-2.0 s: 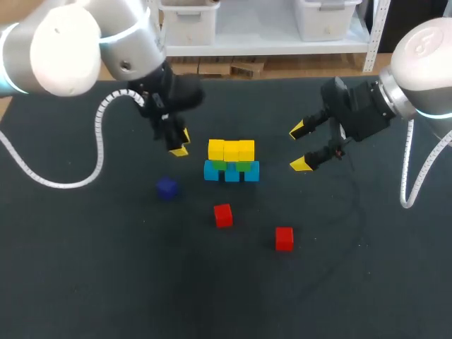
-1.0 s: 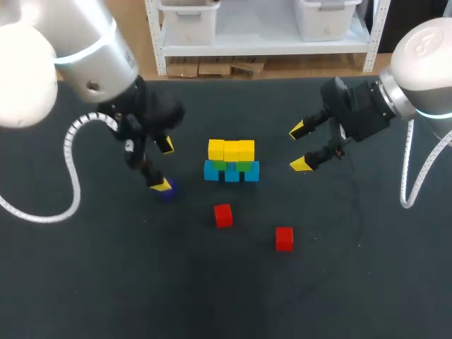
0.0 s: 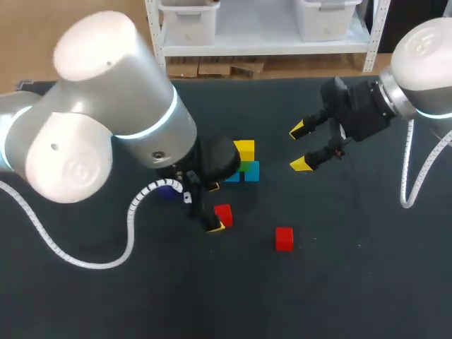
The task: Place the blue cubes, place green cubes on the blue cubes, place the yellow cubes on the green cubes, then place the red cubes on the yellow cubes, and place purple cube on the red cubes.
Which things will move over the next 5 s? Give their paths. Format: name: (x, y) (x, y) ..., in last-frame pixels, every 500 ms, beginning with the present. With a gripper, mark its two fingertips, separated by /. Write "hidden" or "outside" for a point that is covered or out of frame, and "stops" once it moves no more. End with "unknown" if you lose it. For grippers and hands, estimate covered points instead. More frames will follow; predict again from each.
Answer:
red cube: (223, 215) (223, 215) (223, 215) (218, 202) (213, 189) (212, 172) (215, 150) (219, 137) (225, 135) stops
robot's left gripper: (214, 189)/(218, 226) (217, 197)/(220, 226) (220, 204)/(223, 227) (220, 209)/(222, 221) (213, 190)/(214, 203) (202, 149)/(202, 162) (209, 131)/(207, 144) (221, 126)/(219, 138) (225, 127)/(223, 138) stops

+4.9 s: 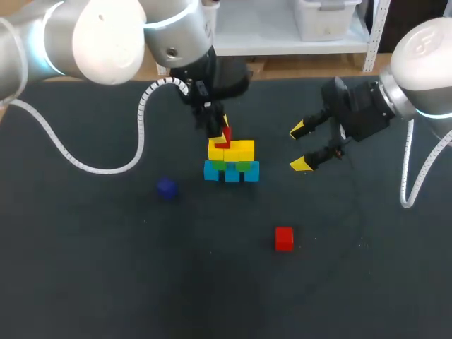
robot's left gripper: (224, 128)/(222, 139) (223, 130)/(221, 141) (224, 130)/(222, 141) (224, 129)/(221, 142) (224, 126)/(221, 143) (218, 106)/(213, 139) (190, 110)/(184, 145) (170, 115)/(161, 152) stops
robot's right gripper: (294, 166)/(293, 137) (294, 166)/(293, 137) (294, 166)/(293, 137) (294, 166)/(293, 137) (294, 166)/(293, 137) (294, 166)/(293, 137) (294, 166)/(293, 137) (294, 166)/(293, 137) (293, 170)/(292, 141) (292, 205)/(291, 171) (295, 239)/(296, 200)

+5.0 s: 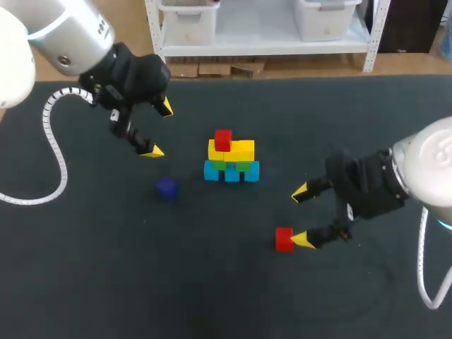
red cube: (284, 239) (284, 239) (284, 239) (284, 237) (285, 222) (287, 183) (269, 153) (251, 137) (242, 138) (238, 137) (239, 136)
robot's right gripper: (295, 239)/(296, 200) (298, 254)/(297, 215) (291, 253)/(291, 225) (286, 246)/(286, 233) (289, 231)/(289, 219) (292, 187)/(292, 176) (272, 155)/(271, 144) (255, 141)/(254, 131) (245, 142)/(244, 131) stops

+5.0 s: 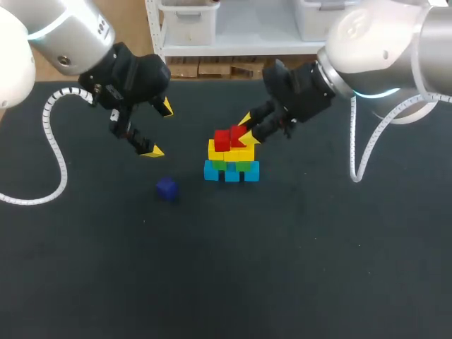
robot's right gripper: (242, 140)/(241, 130) (242, 142)/(242, 132) (242, 143)/(242, 133) (242, 143)/(241, 133) (242, 145)/(240, 131) (243, 146)/(241, 117) (255, 141)/(255, 124) (255, 138)/(255, 138) (250, 138)/(250, 138) (249, 137)/(249, 137) (253, 135)/(253, 134)

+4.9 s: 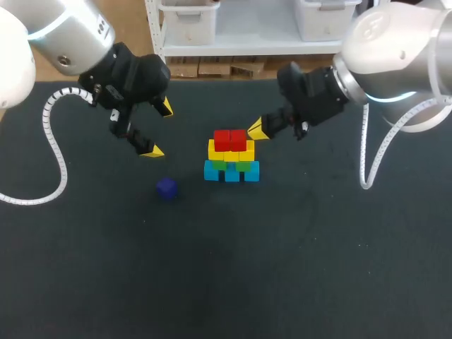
robot's left gripper: (168, 115)/(159, 153) (173, 113)/(163, 151) (187, 110)/(178, 147) (199, 115)/(192, 142) (200, 139)/(200, 140) (205, 139)/(205, 139) (208, 139)/(208, 139) (210, 138)/(210, 138) (210, 138)/(210, 138) (212, 137)/(212, 137) (202, 137)/(202, 137)
robot's right gripper: (251, 135)/(251, 135) (264, 137)/(264, 137) (277, 146)/(277, 128) (285, 154)/(286, 126) (290, 157)/(291, 129) (295, 157)/(296, 129) (300, 156)/(301, 129) (301, 156)/(303, 129) (302, 157)/(304, 130) (302, 157)/(304, 130) (299, 156)/(300, 129)

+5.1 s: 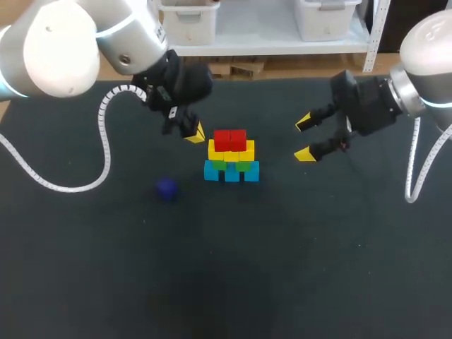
purple cube: (167, 189) (167, 189) (167, 189) (167, 189) (167, 189) (167, 189) (167, 189) (167, 189) (167, 189) (168, 183) (171, 157)
robot's left gripper: (200, 139)/(200, 139) (207, 140)/(207, 140) (210, 138)/(210, 139) (205, 137)/(205, 137) (190, 136)/(190, 136) (173, 145)/(157, 166) (176, 158)/(150, 187) (177, 172)/(158, 193) (172, 178)/(157, 195) (169, 179)/(161, 189) (170, 140)/(165, 151)
robot's right gripper: (298, 156)/(299, 129) (302, 155)/(304, 128) (303, 155)/(305, 128) (300, 154)/(302, 127) (294, 153)/(296, 126) (288, 160)/(290, 134) (284, 165)/(286, 139) (286, 167)/(288, 141) (285, 166)/(287, 141) (285, 168)/(288, 142) (289, 167)/(290, 140)

